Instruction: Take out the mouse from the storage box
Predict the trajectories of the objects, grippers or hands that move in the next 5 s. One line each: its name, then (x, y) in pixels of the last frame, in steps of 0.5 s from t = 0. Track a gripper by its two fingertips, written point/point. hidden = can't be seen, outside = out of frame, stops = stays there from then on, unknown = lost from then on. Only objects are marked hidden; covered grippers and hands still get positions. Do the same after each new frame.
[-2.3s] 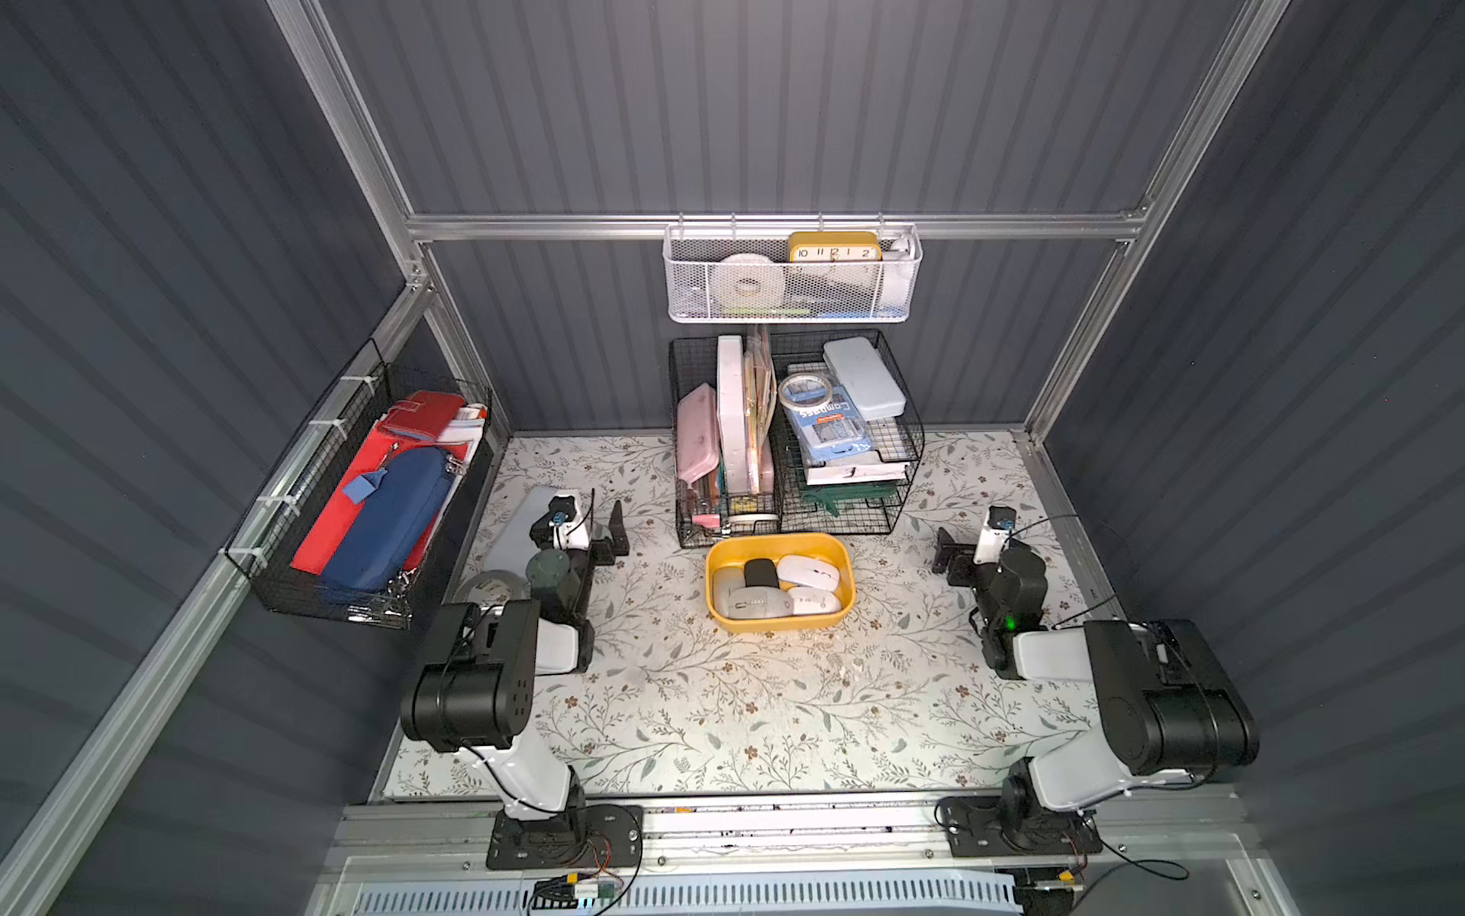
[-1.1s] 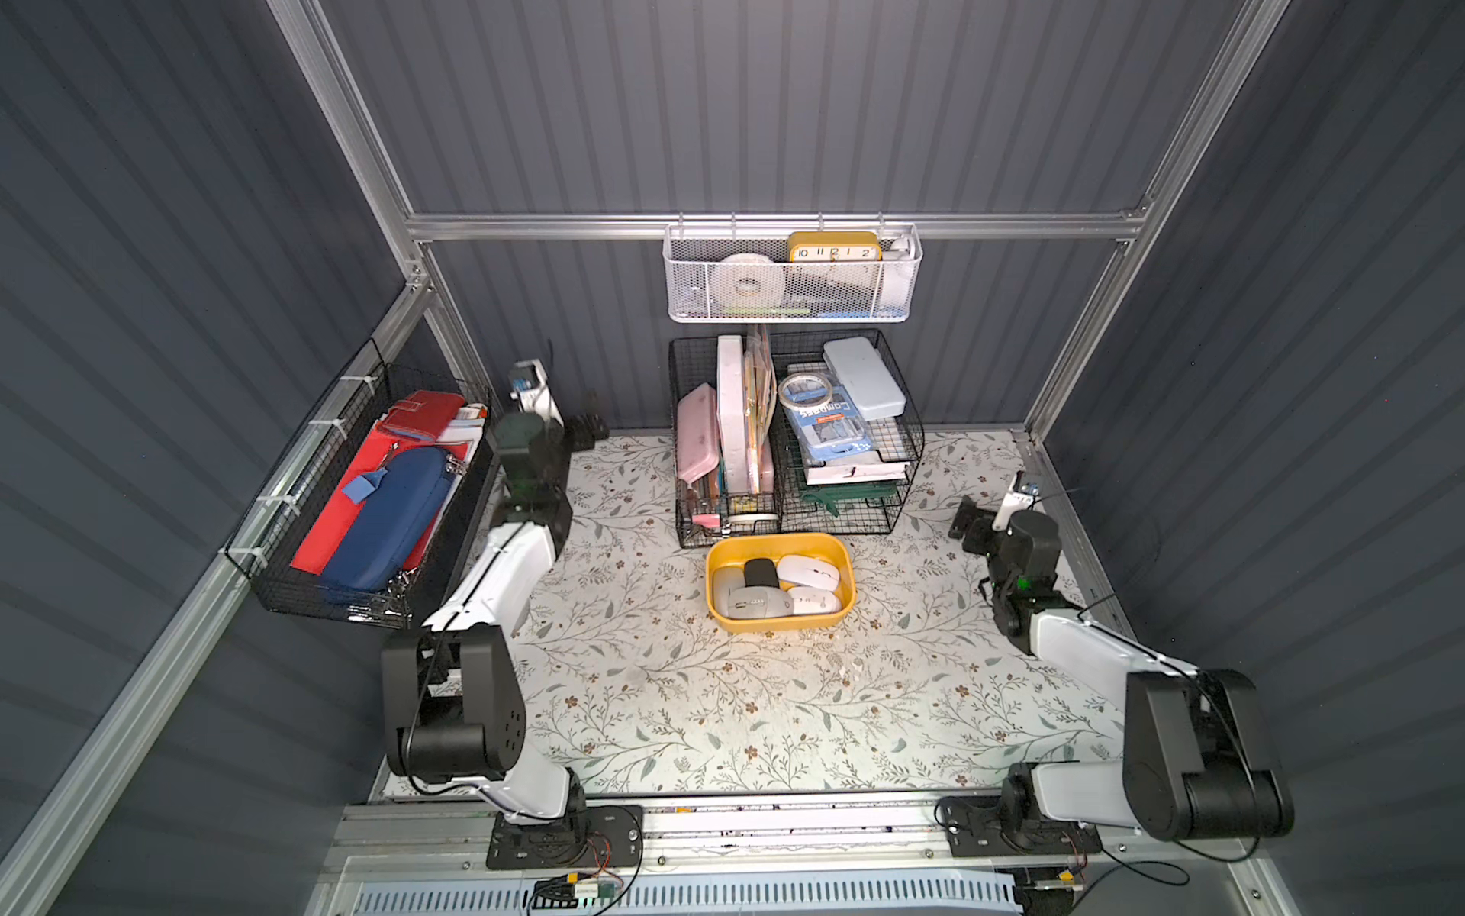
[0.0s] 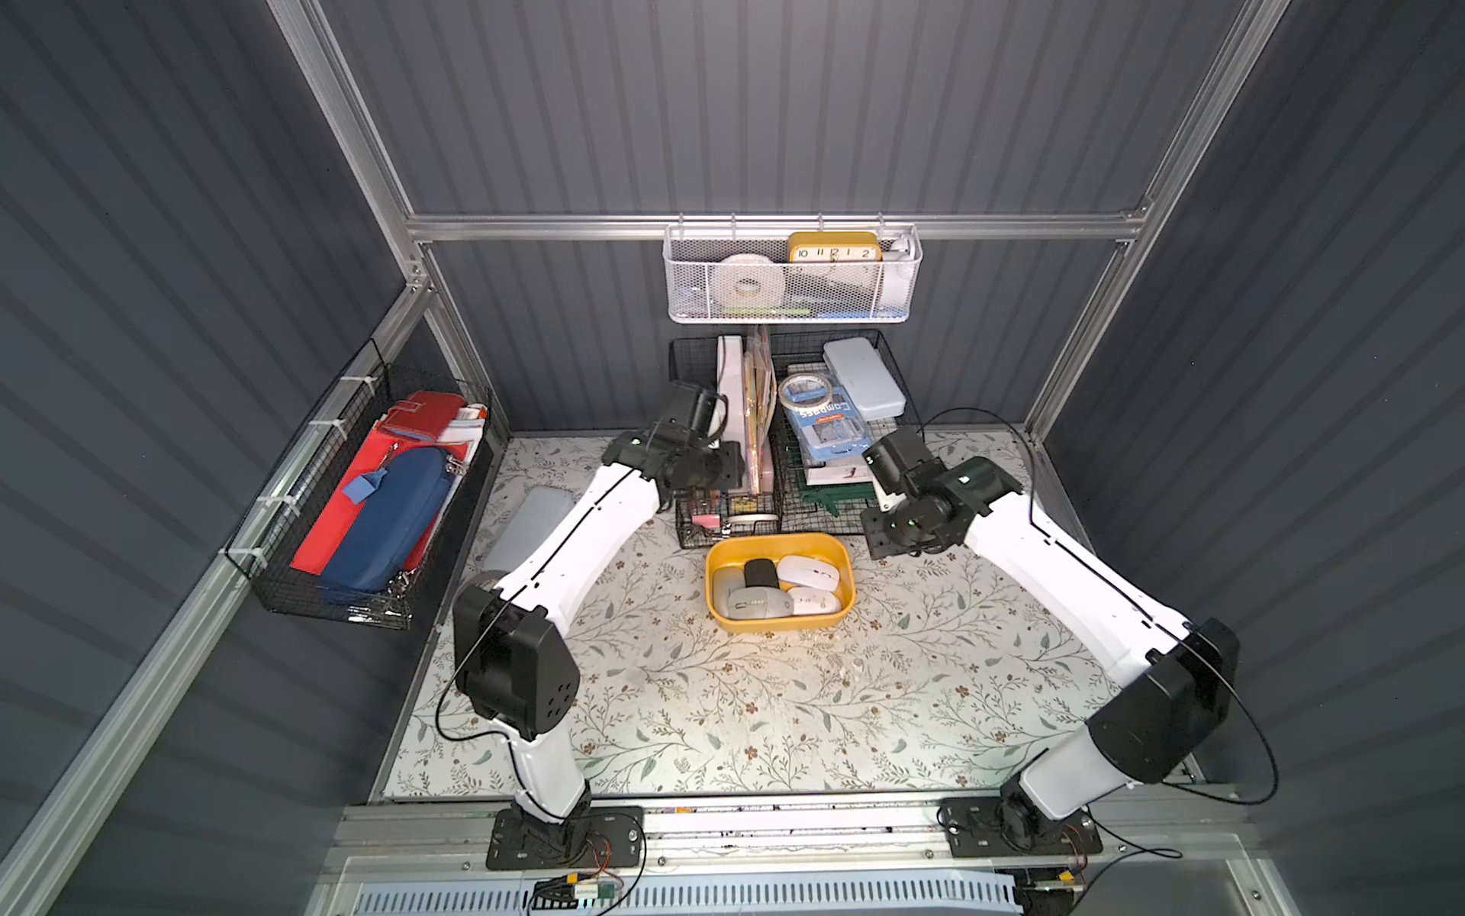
gray mouse: (758, 602) (758, 602) (758, 602) (758, 602) (758, 602) (758, 602) (751, 577) (746, 556) stops
robot's left gripper: (718, 470)/(746, 468) (757, 561)/(801, 568) (674, 531)/(722, 513) (658, 531)/(709, 511) (653, 524)/(704, 504) (653, 520)/(704, 499) (653, 517)/(705, 497) (653, 512)/(705, 491) stops
robot's right gripper: (871, 540)/(901, 534) (841, 566)/(880, 553) (779, 589)/(815, 567) (749, 599)/(778, 574) (750, 618)/(779, 591) (750, 619)/(776, 592) (742, 586)/(773, 562) (745, 560)/(780, 538) (748, 569)/(780, 550) (730, 587)/(758, 569) (726, 570)/(759, 546)

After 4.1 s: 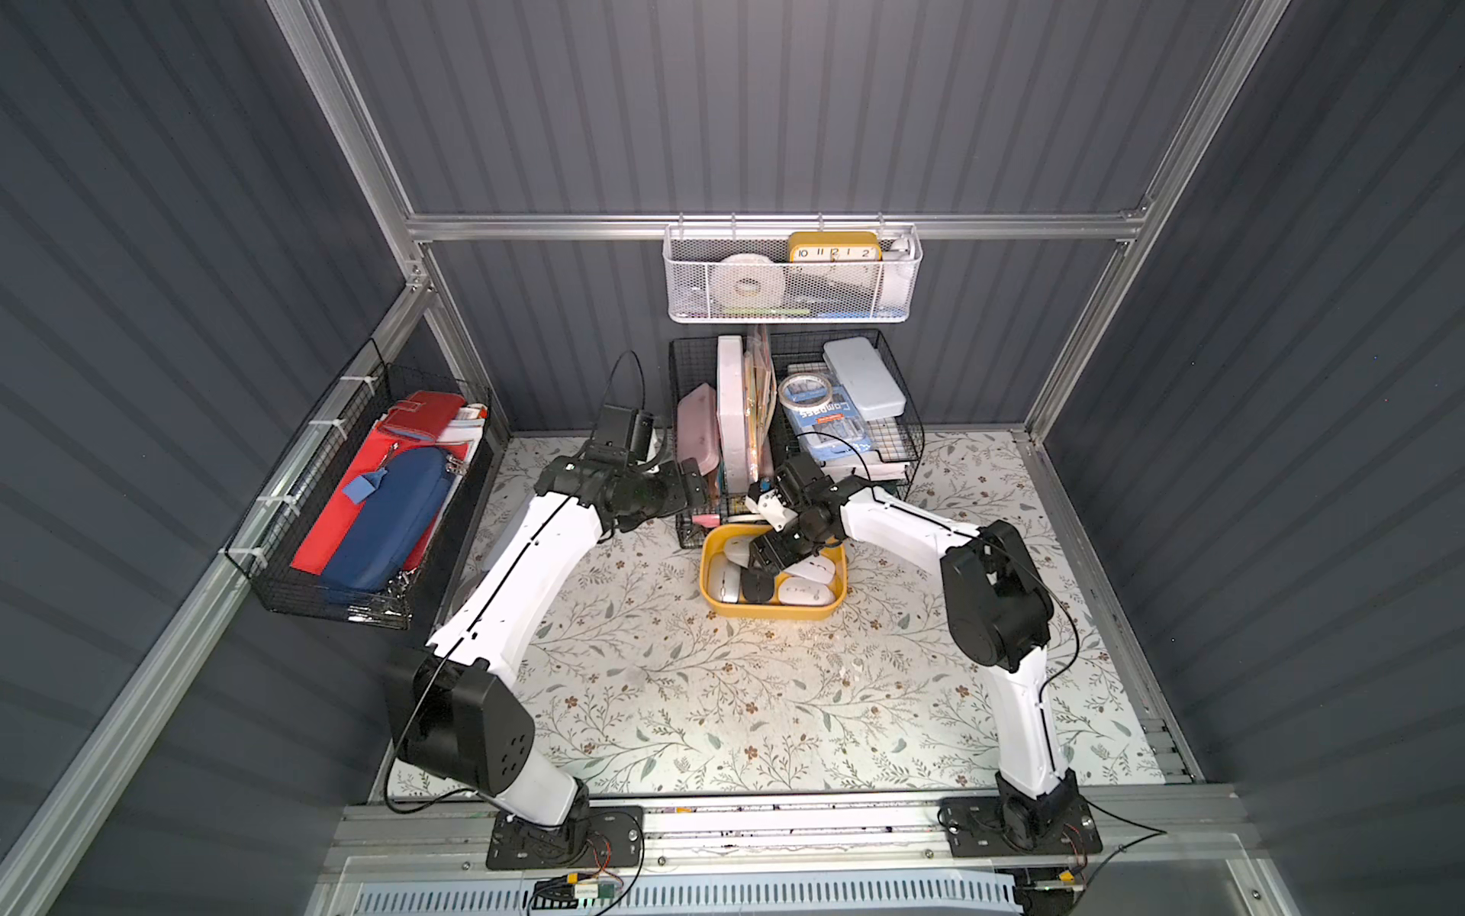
gray mouse: (746, 552) (744, 558) (743, 564) (742, 568) (743, 568) (745, 568) (753, 563) hidden hidden hidden (900, 637)
robot's right gripper: (749, 570)/(779, 553) (730, 587)/(758, 568) (721, 562)/(754, 539) (718, 575)/(749, 555) (717, 577)/(745, 561) (718, 577)/(745, 562) (729, 569)/(757, 553) (800, 587)/(834, 570) (871, 607)/(909, 601) (878, 630)/(916, 628) (876, 639)/(914, 637)

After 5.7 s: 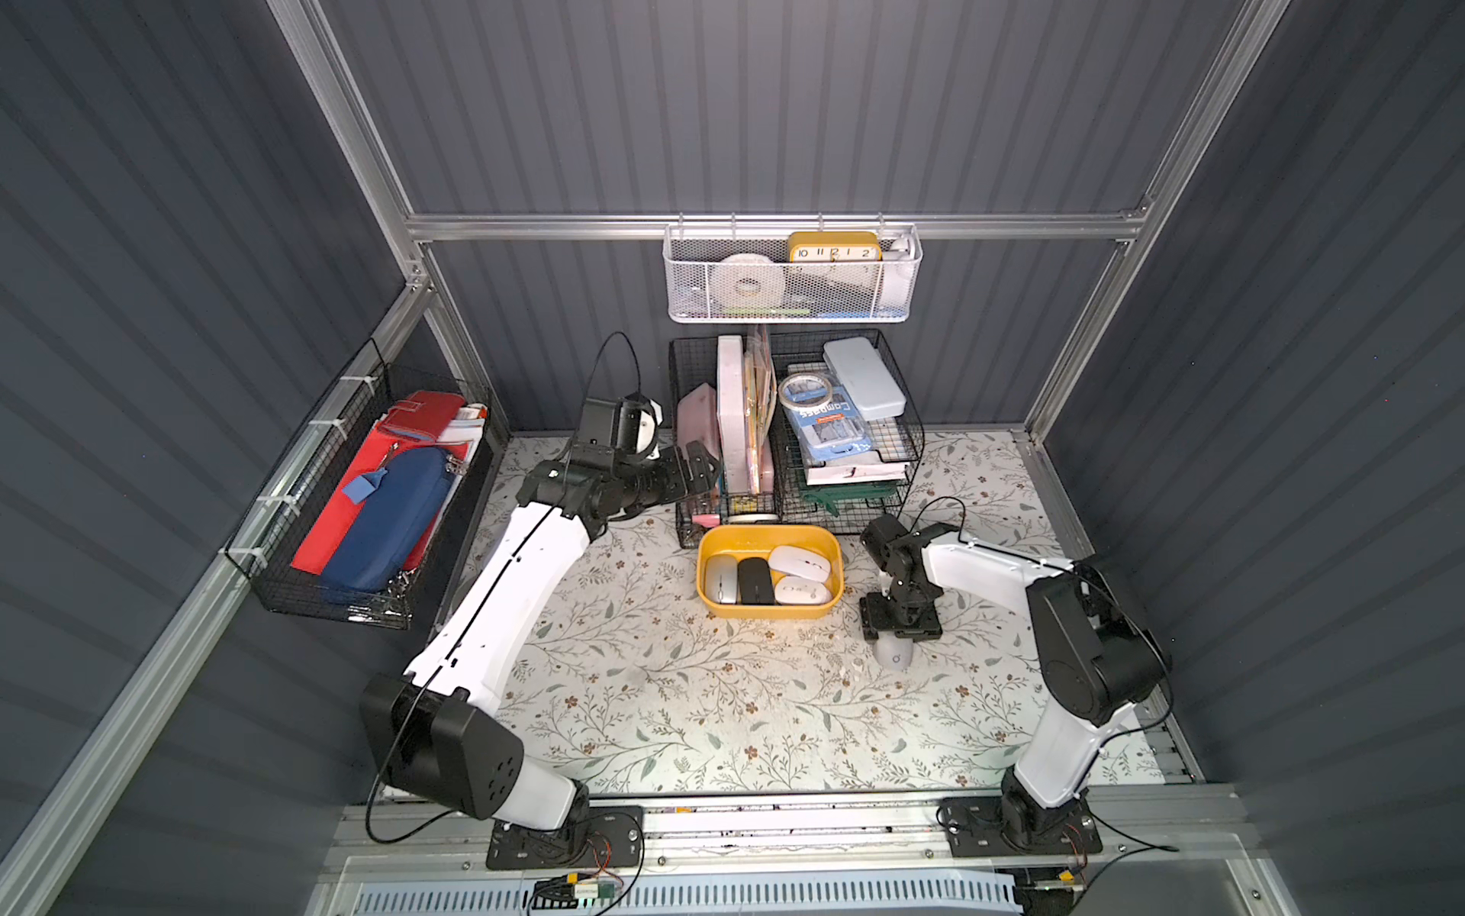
black mouse: (755, 582) (755, 582) (755, 582) (755, 582) (756, 582) (760, 582) (765, 584) (772, 578) (777, 570) (800, 600) (838, 660)
robot's right gripper: (870, 643)/(912, 642) (881, 626)/(929, 624) (817, 560)/(861, 548) (763, 577)/(800, 560) (734, 592)/(771, 578) (736, 596)/(771, 580) (743, 594)/(773, 581) (751, 577)/(782, 565) (757, 568)/(788, 554) (775, 564)/(808, 550) (817, 658)/(851, 641)

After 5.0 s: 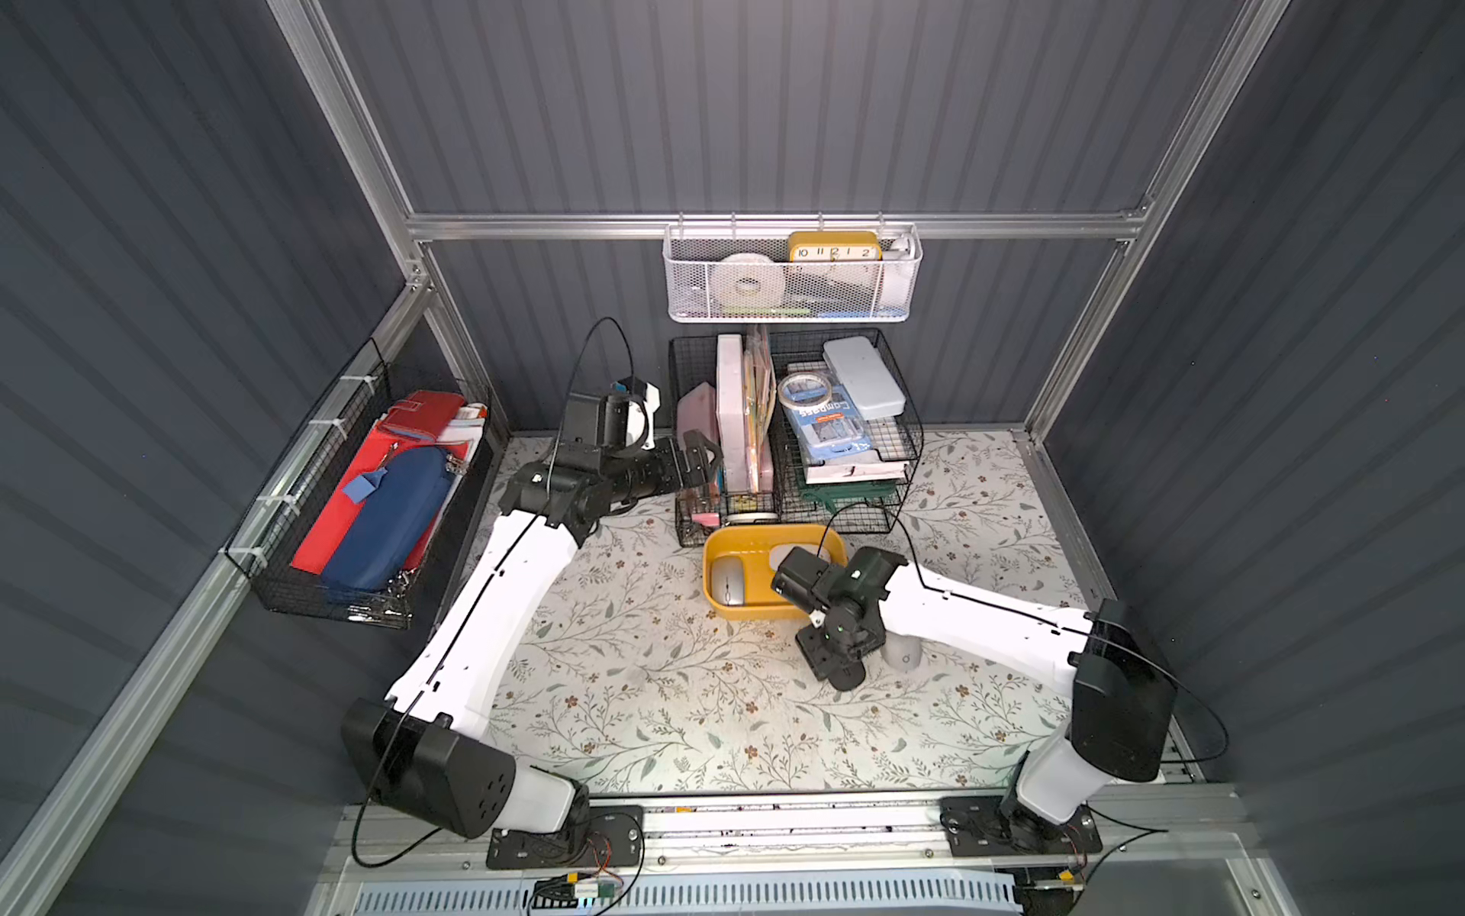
robot's right gripper: (817, 664)/(851, 646) (812, 697)/(842, 678) (817, 689)/(848, 671) (822, 687)/(862, 664) (744, 588)/(787, 568) (729, 576)/(768, 564) (710, 588)/(749, 577) (714, 595)/(753, 581) (737, 596)/(775, 580) (723, 588)/(759, 562) (718, 583)/(745, 562)

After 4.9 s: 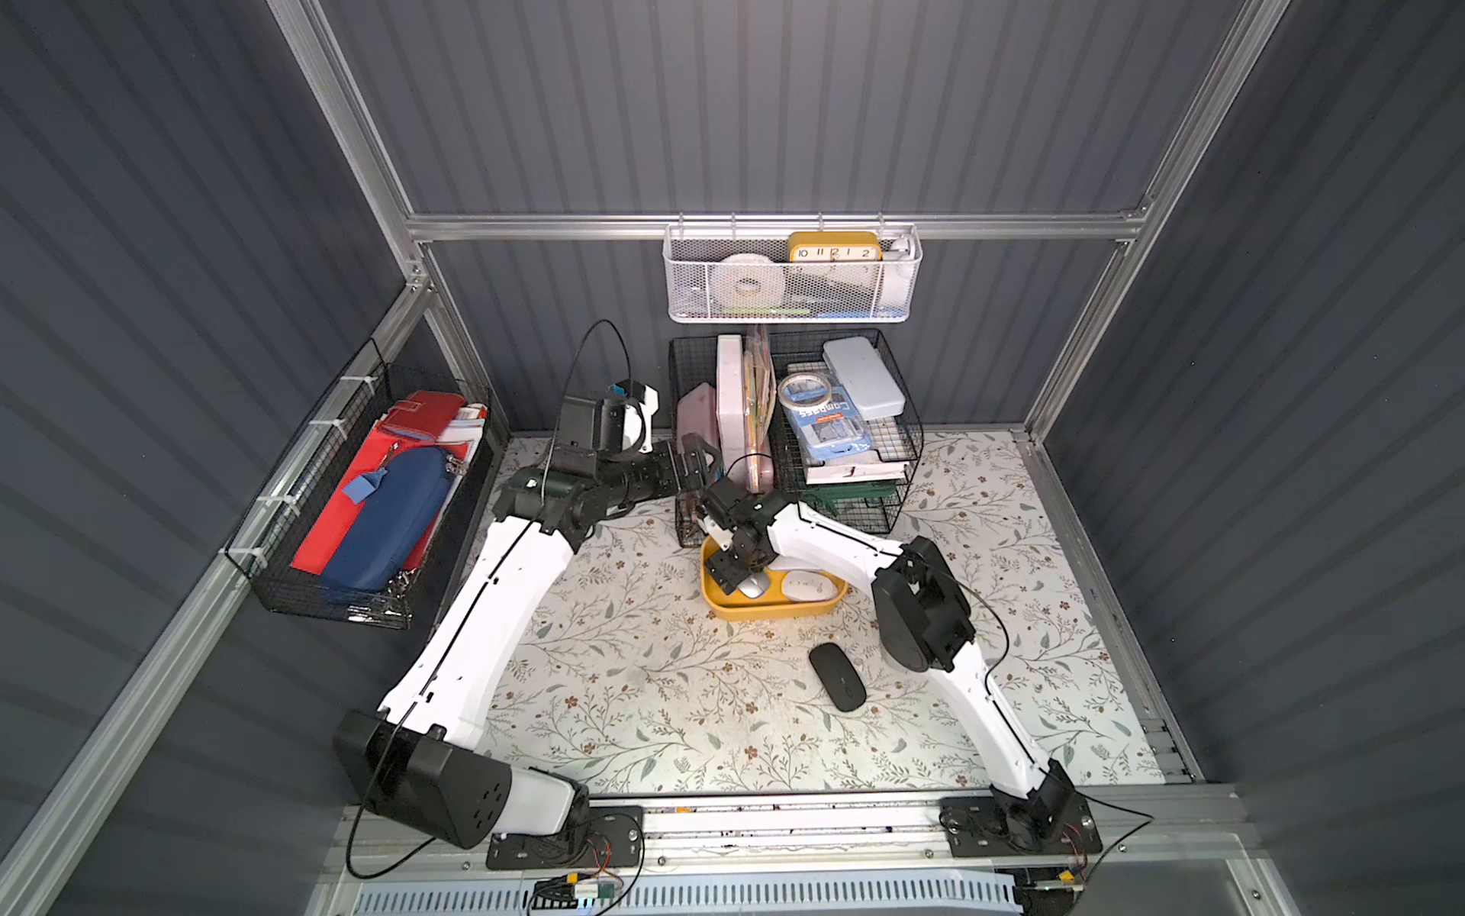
silver mouse: (746, 577) (746, 578) (744, 579) (745, 580) (753, 582) (757, 574) (762, 565) (768, 598) (772, 657) (773, 684) (770, 687)
robot's right gripper: (719, 584)/(750, 560) (725, 590)/(754, 569) (724, 591)/(752, 571) (723, 589)/(749, 572) (734, 587)/(760, 570) (736, 578)/(764, 561) (740, 556)/(769, 538) (743, 619)/(772, 595) (751, 672)/(779, 648) (754, 698)/(780, 674) (752, 704)/(782, 676)

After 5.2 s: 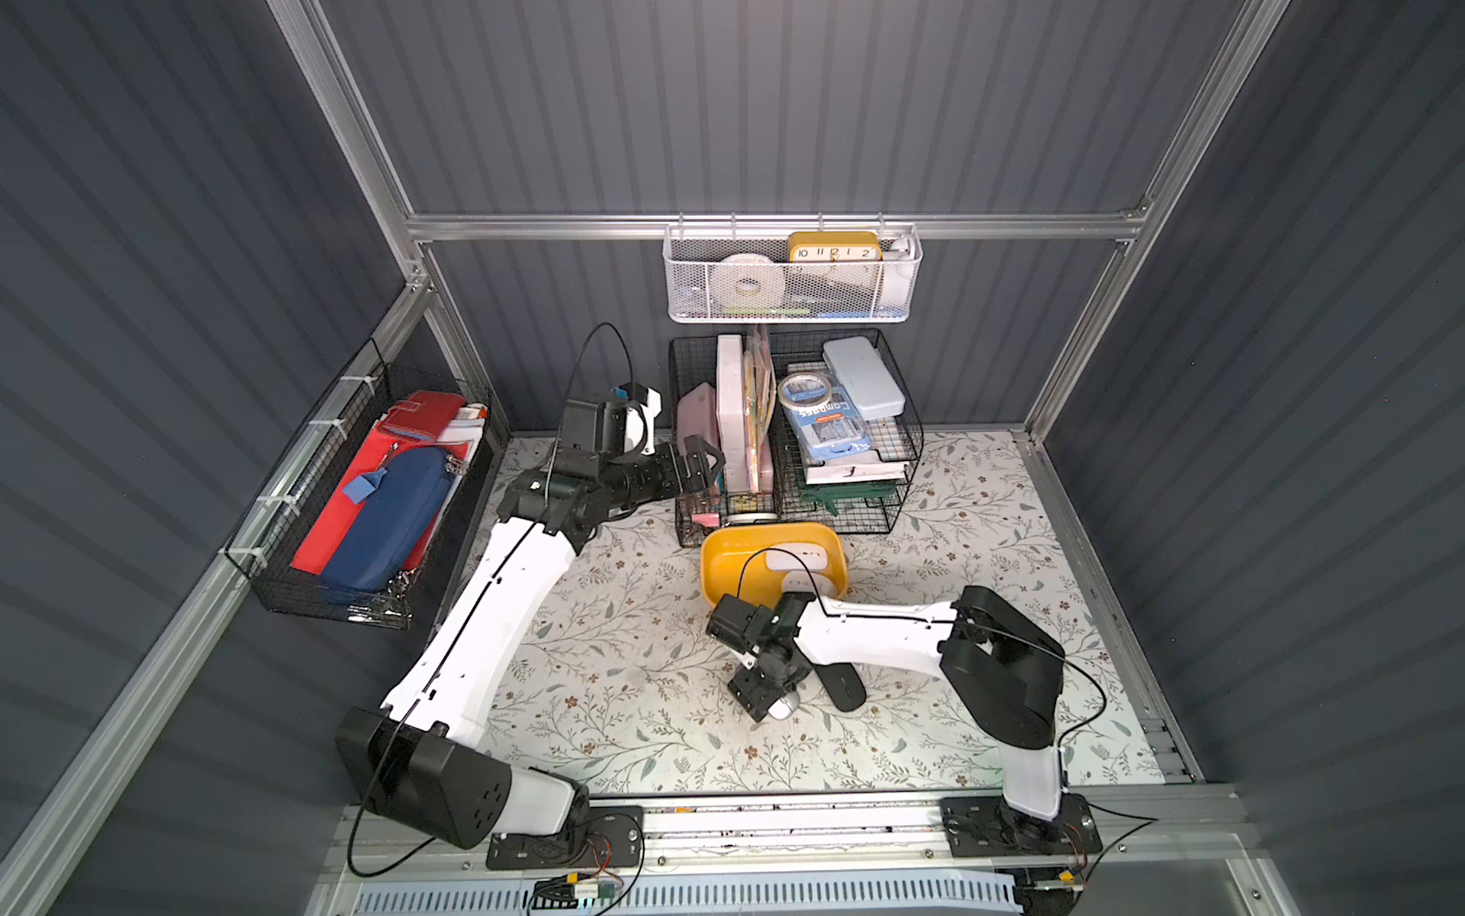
rounded white mouse: (808, 586) hidden (808, 586) (808, 592) (804, 595) (785, 601) stops
robot's right gripper: (750, 707)/(782, 676) (731, 632)/(770, 597) (759, 565)/(795, 541) (782, 602)/(819, 577) (778, 599)/(811, 576) (738, 606)/(772, 591) (762, 614)/(796, 586) (752, 621)/(784, 597) (762, 628)/(785, 607) (765, 623)/(788, 602) (764, 615)/(792, 588)

